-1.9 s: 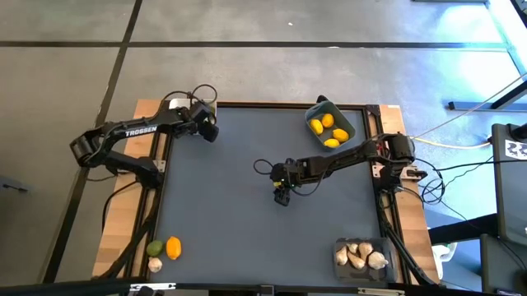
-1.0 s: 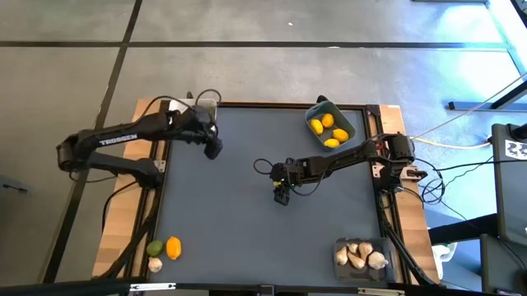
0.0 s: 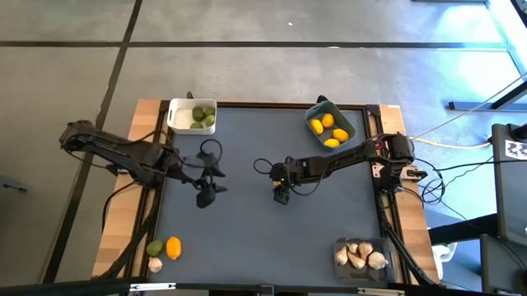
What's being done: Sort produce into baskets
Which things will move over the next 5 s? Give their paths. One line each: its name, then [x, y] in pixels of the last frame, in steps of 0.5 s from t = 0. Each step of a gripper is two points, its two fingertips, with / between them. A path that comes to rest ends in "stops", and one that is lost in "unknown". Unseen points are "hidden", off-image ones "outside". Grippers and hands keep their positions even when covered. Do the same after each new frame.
robot's left gripper: [225, 177]/[226, 189] [222, 193]/[224, 209] [200, 213]/[205, 227] [181, 231]/[191, 243] [171, 239]/[184, 248] [167, 241]/[182, 249] [167, 239]/[177, 248] [172, 241]/[175, 244] [177, 229]/[181, 234] [193, 211]/[197, 225] [189, 233]/[188, 248]

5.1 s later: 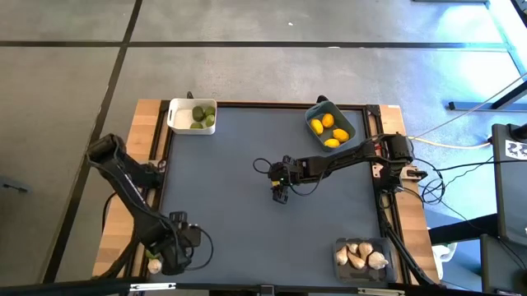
orange-yellow lemon: hidden hidden [171, 243] [168, 239] hidden [210, 189] [227, 177] [243, 183] [251, 180] [256, 173] [295, 140]
robot's left gripper: [184, 237]/[183, 253] [181, 242]/[174, 257] [180, 243]/[172, 256] [176, 231]/[172, 242] [192, 206]/[194, 218] [212, 179]/[217, 191] [229, 169]/[235, 180] [247, 176]/[252, 188] [249, 175]/[255, 187] [233, 172]/[239, 190] [222, 174]/[229, 190]
robot's right gripper: [271, 188]/[275, 175] [271, 188]/[275, 175] [271, 188]/[275, 175] [271, 188]/[275, 175] [273, 184]/[277, 171] [259, 182]/[261, 167] [251, 195]/[250, 177] [245, 193]/[244, 175] [245, 193]/[244, 182] [254, 181]/[255, 169] [295, 147]/[301, 137]

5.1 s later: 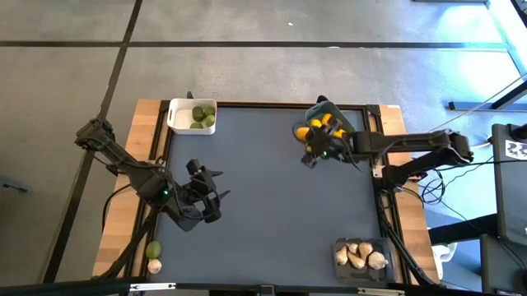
orange-yellow lemon: [303, 133] [323, 127] [325, 130] [328, 133] stops
robot's left gripper: [223, 174]/[230, 190] [223, 174]/[230, 190] [223, 173]/[230, 189] [223, 173]/[230, 189] [223, 172]/[231, 193] [212, 195]/[216, 216] [188, 213]/[191, 233] [165, 230]/[167, 251] [153, 235]/[151, 256] [156, 239]/[152, 257] [159, 239]/[156, 251]
robot's right gripper: [302, 141]/[309, 132] [323, 135]/[331, 128] [326, 138]/[334, 133] [326, 139]/[337, 133] [311, 134]/[322, 125] [286, 162]/[292, 148] stops

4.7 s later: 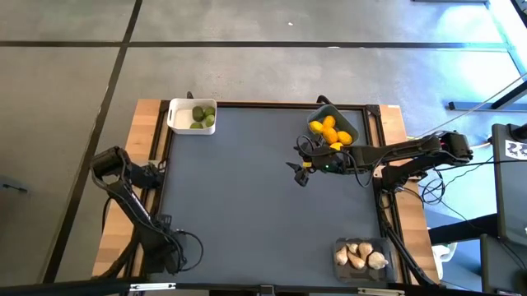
green lime: hidden hidden [205, 203] [223, 199] [239, 184] stops
robot's left gripper: [157, 236]/[154, 254] [162, 236]/[160, 247] [191, 208]/[193, 219] [226, 193]/[227, 206] [241, 179]/[244, 192] [244, 177]/[247, 189] [244, 179]/[247, 191] [244, 180]/[247, 193] [244, 179]/[247, 191] [243, 177]/[247, 194] [234, 174]/[238, 190]
robot's right gripper: [287, 163]/[294, 149] [287, 163]/[294, 149] [278, 171]/[284, 156] [262, 187]/[261, 171] [257, 197]/[255, 177] [250, 195]/[250, 175] [240, 195]/[240, 175] [241, 197]/[240, 177] [241, 193]/[240, 179] stops

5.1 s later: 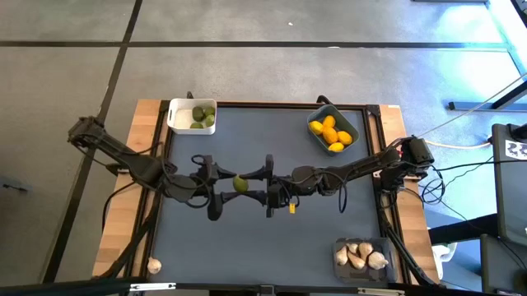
green lime: [240, 183] [240, 187] [216, 152] [210, 134] [204, 120] [194, 118] hidden hidden [185, 118] stops
robot's left gripper: [237, 176]/[241, 192] [243, 181]/[245, 192] [217, 148]/[222, 159] [195, 121]/[204, 128] [189, 114]/[198, 120] [186, 114]/[194, 120] [185, 114]/[196, 123] [208, 138]/[214, 150] [211, 176]/[213, 190] [198, 209]/[201, 223] [172, 243]/[175, 258]
robot's right gripper: [241, 192]/[240, 179] [241, 195]/[240, 181] [259, 197]/[261, 178] [271, 192]/[277, 176] [270, 193]/[276, 179] stops

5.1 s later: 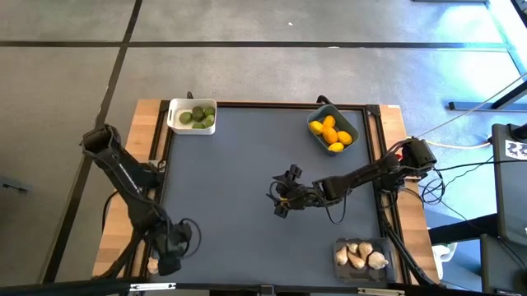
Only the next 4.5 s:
garlic bulb: [154, 266] [154, 266] [153, 266] [155, 259] [188, 232] [224, 209] [242, 197] [245, 194] stops
robot's left gripper: [167, 248]/[170, 263] [153, 258]/[156, 274] [153, 258]/[154, 269] [158, 255]/[159, 261] [188, 234]/[188, 239] [225, 207]/[224, 213] [243, 197]/[242, 204] [247, 191]/[246, 198] stops
robot's right gripper: [266, 194]/[273, 179] [265, 194]/[271, 178] [265, 194]/[271, 178] [265, 194]/[271, 178] [265, 194]/[270, 178] [252, 194]/[256, 176] [248, 199]/[249, 179] [244, 205]/[246, 186] [242, 205]/[244, 187] [243, 199]/[244, 189]

